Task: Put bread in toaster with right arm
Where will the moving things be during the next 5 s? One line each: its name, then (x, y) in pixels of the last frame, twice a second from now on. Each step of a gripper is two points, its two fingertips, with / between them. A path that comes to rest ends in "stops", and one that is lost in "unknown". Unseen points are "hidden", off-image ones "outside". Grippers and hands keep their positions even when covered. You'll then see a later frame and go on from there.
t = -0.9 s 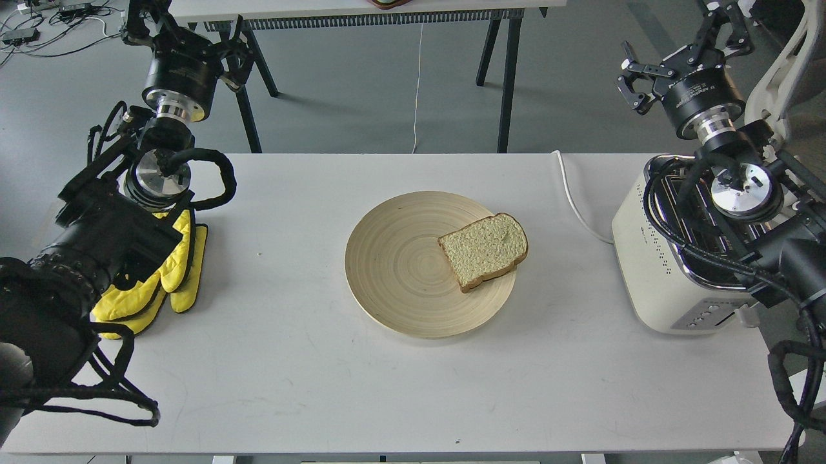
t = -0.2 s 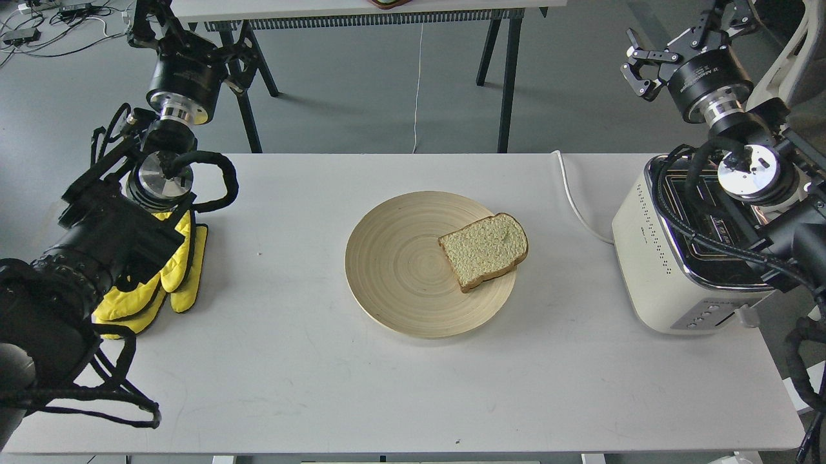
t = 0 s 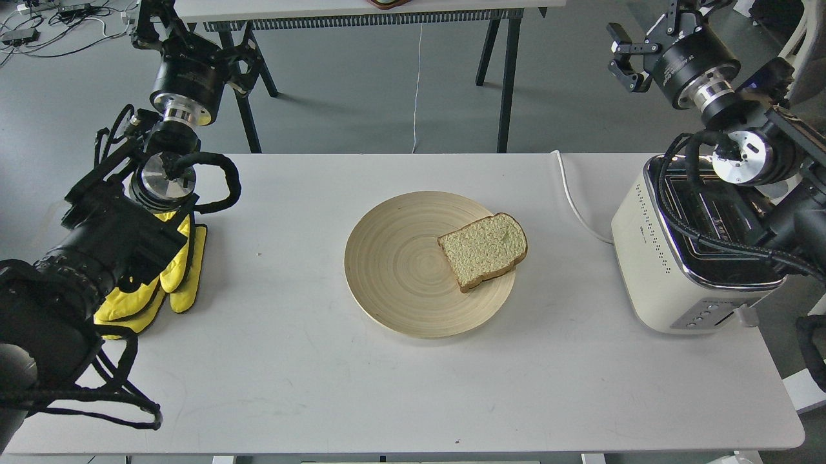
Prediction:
slice of bread: (484, 250) (484, 250) (484, 250) (484, 250) (484, 250) (484, 250) (482, 249) (485, 230) (492, 182) (618, 122) (733, 131)
robot's right gripper: outside/(611, 24) (546, 62)/(557, 105) (486, 171)/(519, 187) (502, 206)/(534, 213) (499, 218)/(524, 223) (505, 225)/(522, 228) (510, 225)/(517, 227) (514, 223)/(514, 223) (512, 168)/(512, 168) (649, 53)/(649, 53) (798, 79)/(798, 79)

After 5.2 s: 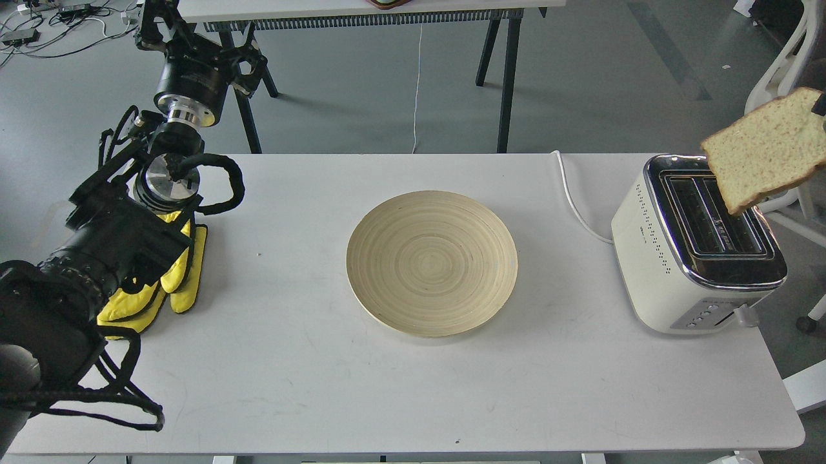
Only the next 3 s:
slice of bread: (768, 150) (753, 179) (732, 193) (718, 200) (704, 209) stops
robot's right gripper: (822, 105)/(822, 105) (776, 137)/(776, 137) (771, 151)/(771, 151) (726, 158)/(782, 161) (683, 47)/(713, 83) outside/(617, 26) outside/(634, 21)

